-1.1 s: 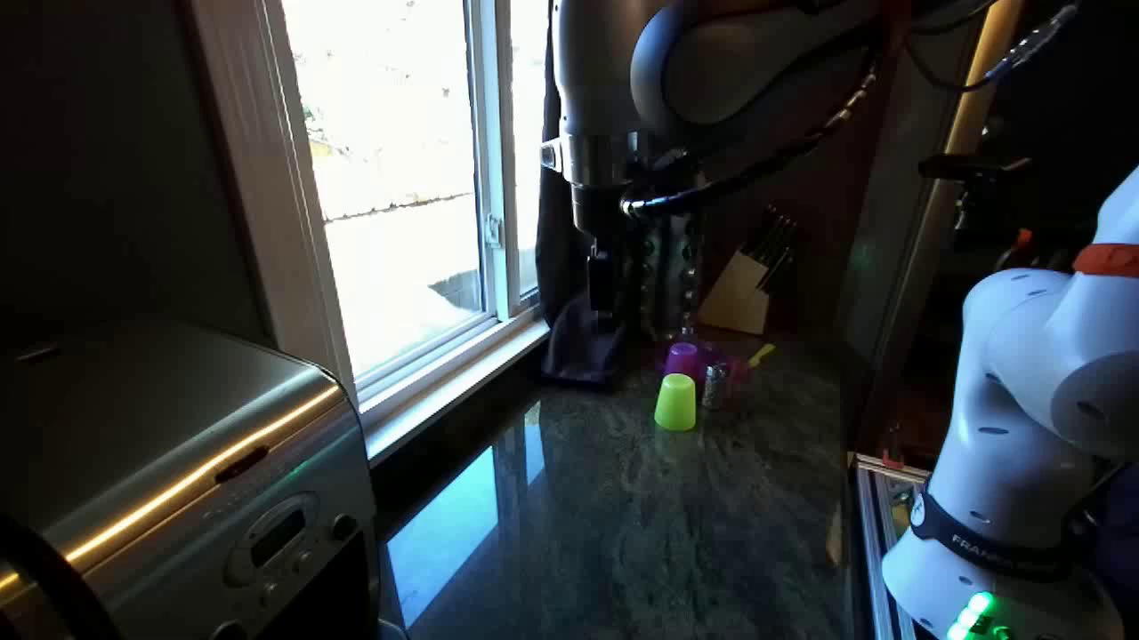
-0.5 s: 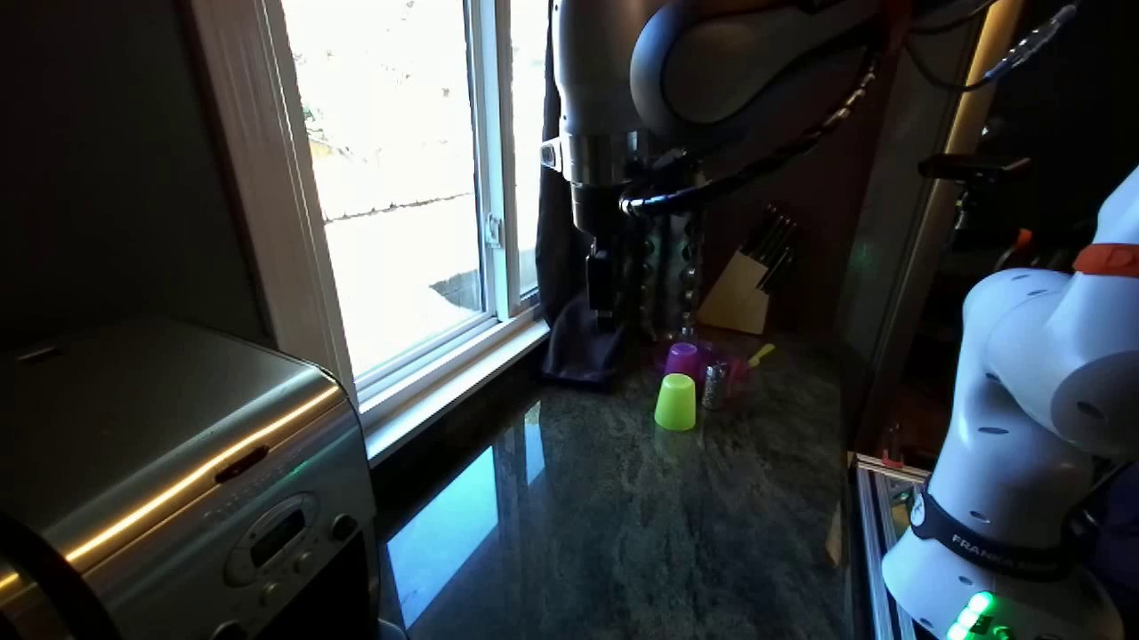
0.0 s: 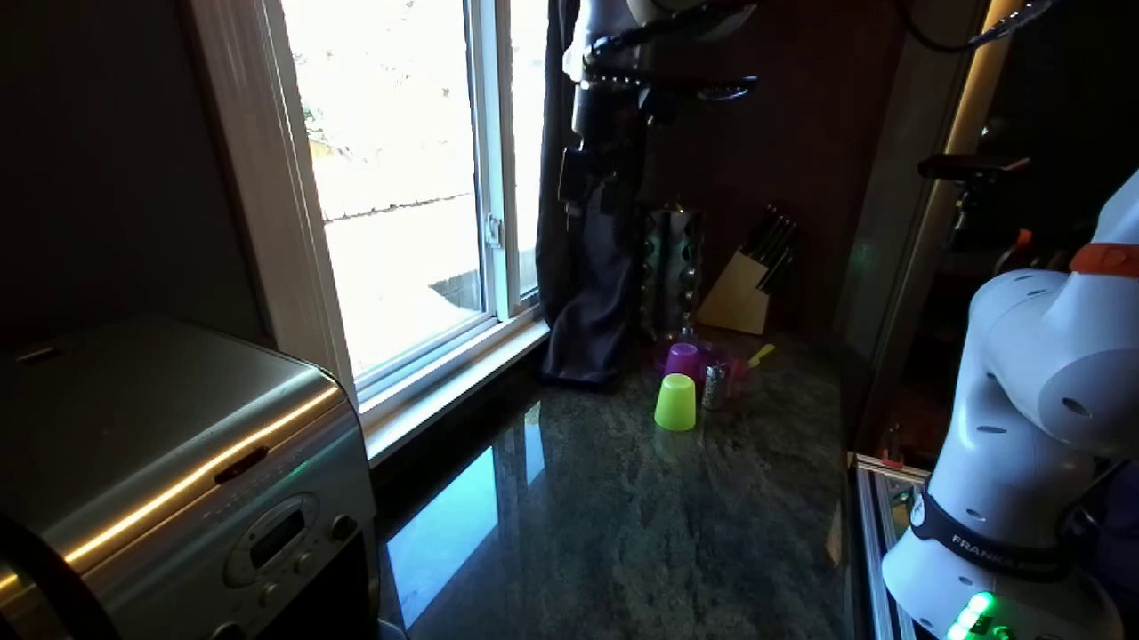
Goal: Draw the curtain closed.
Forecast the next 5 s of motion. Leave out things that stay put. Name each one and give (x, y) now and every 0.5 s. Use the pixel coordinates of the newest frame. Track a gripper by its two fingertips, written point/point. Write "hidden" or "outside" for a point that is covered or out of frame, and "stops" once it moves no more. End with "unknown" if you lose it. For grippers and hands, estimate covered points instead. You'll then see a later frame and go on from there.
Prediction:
dark curtain: (591, 188) (591, 188) (591, 188) (591, 188) (591, 188) (591, 188) (591, 188) (591, 188) (586, 182) (577, 172) (565, 169)
black two-finger gripper: (573, 229)/(610, 228) (571, 104)/(614, 105) (562, 46)/(612, 53) (571, 33)/(621, 40) (569, 15)/(616, 23) (563, 13)/(608, 22) (556, 28)/(599, 39) (552, 36)/(584, 44) (540, 20)/(556, 24) outside outside

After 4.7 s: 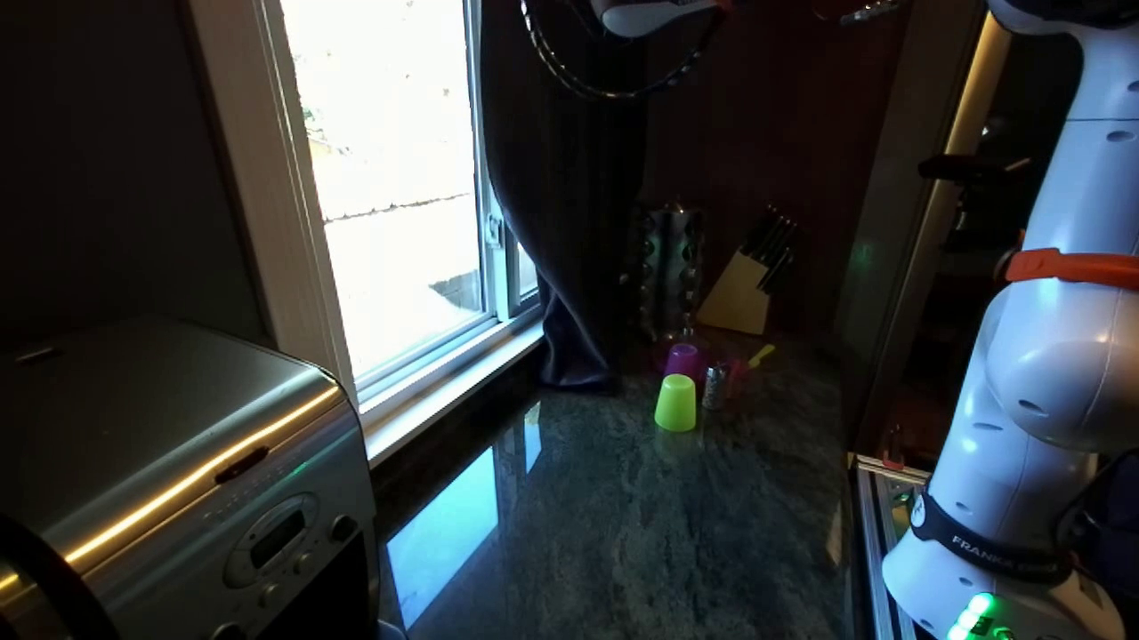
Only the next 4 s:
dark curtain: (571, 167) (560, 171) (549, 184) (525, 183) (454, 203) (431, 225) (440, 231) stops

